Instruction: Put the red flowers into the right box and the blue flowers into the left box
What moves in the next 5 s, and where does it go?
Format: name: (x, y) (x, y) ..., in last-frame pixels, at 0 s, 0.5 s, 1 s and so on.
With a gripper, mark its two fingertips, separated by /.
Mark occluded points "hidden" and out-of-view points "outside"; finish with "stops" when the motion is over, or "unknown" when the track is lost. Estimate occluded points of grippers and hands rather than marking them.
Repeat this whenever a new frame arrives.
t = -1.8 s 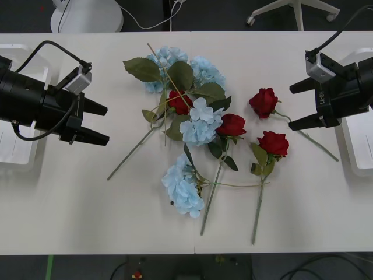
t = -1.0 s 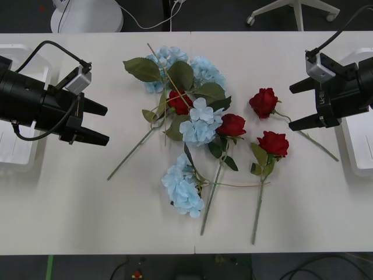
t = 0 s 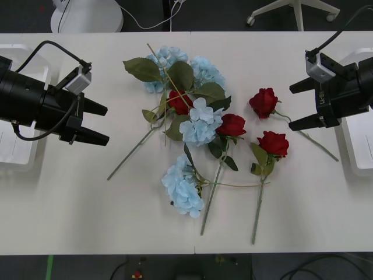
red rose with bare stem: (284, 118) (284, 118) (284, 118) (284, 118) (284, 118) (284, 118) (284, 118) (284, 118) (283, 121) (277, 123) (297, 97)
robot's left gripper: (107, 140)/(106, 114) (107, 140)/(106, 114) (107, 140)/(106, 114) (108, 137)/(107, 110) (100, 131)/(95, 102) (127, 114)/(107, 103) (151, 130)/(125, 124) (150, 141)/(124, 129) (150, 146)/(124, 134) (152, 148)/(128, 137) (143, 139)/(140, 138)
robot's right gripper: (290, 124)/(291, 92) (290, 124)/(291, 92) (290, 124)/(291, 92) (297, 127)/(297, 95) (306, 106)/(317, 83) (295, 123)/(309, 101) (276, 130)/(291, 111) (272, 130)/(288, 111) (274, 127)/(283, 116) (278, 121)/(278, 121) (281, 96)/(281, 96)

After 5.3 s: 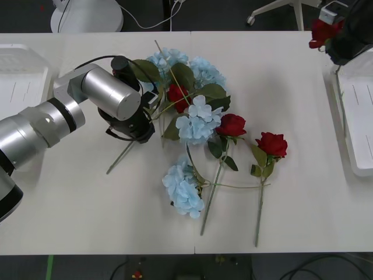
red rose with bare stem: (333, 64) hidden hidden (370, 85) (371, 87) hidden hidden hidden (371, 87) stops
leafy red rose: (154, 121) (163, 89) (143, 68) (160, 61) (177, 57) (197, 58) stops
blue hydrangea: (161, 82) (159, 68) (161, 70) (163, 84) stops
blue hydrangea: (201, 87) (214, 82) stops
blue hydrangea: (193, 108) (203, 97) stops
robot's left gripper: (142, 133)/(141, 133) (147, 108)/(147, 108) (134, 99)/(134, 99) (155, 100)/(155, 100) (181, 85)/(181, 85) (203, 89)/(203, 89) stops
robot's right gripper: (337, 58)/(337, 58) outside outside outside (364, 103)/outside (306, 114)/(315, 109) (278, 139)/(276, 139) (252, 149)/(247, 152) (216, 143)/(212, 148) (181, 146)/(179, 153) (169, 138)/(168, 146)

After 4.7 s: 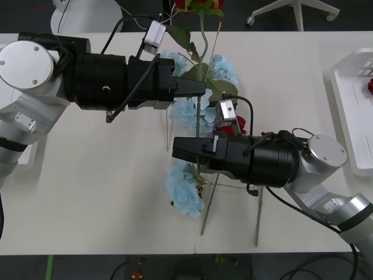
leafy red rose: (198, 58) (198, 58) (198, 60) (204, 68) (257, 56) (300, 47) hidden hidden hidden hidden hidden
robot's left gripper: (204, 88)/(204, 88) (204, 88)/(204, 88) (206, 86)/(201, 90) (211, 82)/(198, 93) (211, 81)/(197, 93) (177, 82)/(160, 89) (160, 87)/(137, 105) (149, 100)/(119, 108) (164, 109)/(135, 113) (171, 116)/(142, 114) (173, 122)/(156, 121)
robot's right gripper: (172, 141)/(171, 150) (167, 141)/(167, 145) (165, 143)/(165, 144) (165, 143)/(165, 143) (195, 131)/(196, 131) (298, 107)/(299, 108) outside outside outside outside (312, 126)/(345, 134)

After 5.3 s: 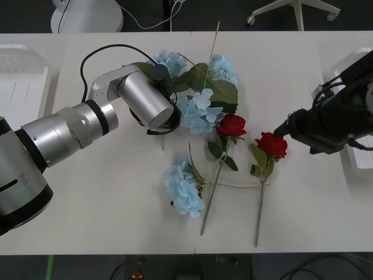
leafy red rose: (266, 176) (266, 176) (266, 176) (266, 176) (266, 176) (264, 170) (287, 129) (342, 71) hidden hidden (361, 98)
blue hydrangea: (163, 83) (154, 63) (75, 33) (19, 32) (3, 70) (4, 90) (7, 99) (8, 101) stops
robot's left gripper: (167, 121)/(164, 121) (157, 104)/(157, 103) (76, 72)/(76, 72) outside outside outside outside outside (46, 89)/(27, 85) (103, 68)/(79, 73) (116, 67)/(88, 73)
robot's right gripper: (276, 136)/(307, 151) (262, 149)/(293, 163) (249, 163)/(278, 173) (247, 169)/(277, 176) (252, 169)/(271, 173) (261, 168)/(261, 168) (278, 120)/(279, 120) (353, 76)/(353, 75) outside outside outside

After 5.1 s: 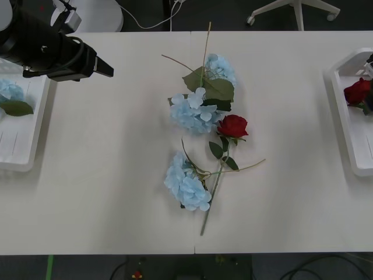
dark-leaved red rose: (225, 160) (225, 160) (225, 160) (225, 160) (225, 160) (225, 160) (226, 161) (230, 151) (264, 116) (322, 72) (372, 37)
blue hydrangea: (200, 178) (200, 178) (200, 178) (200, 178) (200, 178) (200, 178) (200, 178) (199, 172) (201, 170) (205, 171) (205, 171)
robot's left gripper: (110, 73)/(81, 77) (70, 83)/(50, 62) (66, 96)/(57, 72) (71, 96)/(62, 73) (89, 84)/(78, 62) (143, 66)/(132, 59) (160, 67)/(148, 67) (173, 72)/(157, 74) (190, 63)/(175, 68) (187, 57)/(182, 59) (185, 56)/(184, 56)
robot's right gripper: (368, 112)/outside (315, 97)/(347, 100) (257, 115)/(288, 125) (233, 139)/(262, 151) (215, 143)/(243, 155) (213, 148)/(240, 160) (221, 154)/(233, 159) (229, 154)/(229, 154) (265, 103)/(265, 103) (343, 80)/(343, 80) outside

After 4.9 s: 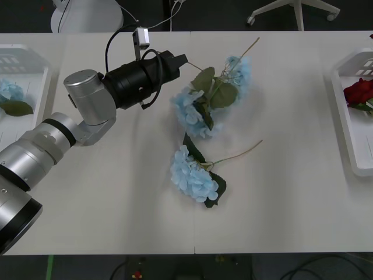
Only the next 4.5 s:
dark-leaved red rose: (372, 37) hidden (370, 73) (369, 76) (369, 76) (369, 76) hidden (369, 76) stops
blue hydrangea: (217, 80) (173, 76) (106, 74) (44, 102) (46, 112) (62, 116) stops
blue hydrangea: (205, 101) (172, 100) (153, 104) (139, 119) (136, 130) stops
robot's left gripper: (186, 57)/(186, 57) (139, 49)/(139, 49) (76, 34)/(76, 34) (5, 56)/(5, 56) (13, 68)/(12, 66) (46, 74)/(44, 55) (56, 58)/(71, 46) (16, 69)/(36, 63) outside/(4, 39) (7, 59)/outside
robot's right gripper: outside outside outside outside (347, 77)/(356, 45) (293, 113)/(273, 83) (265, 146)/(242, 121) (238, 163)/(217, 140) (230, 167)/(211, 144) (224, 164)/(214, 151)

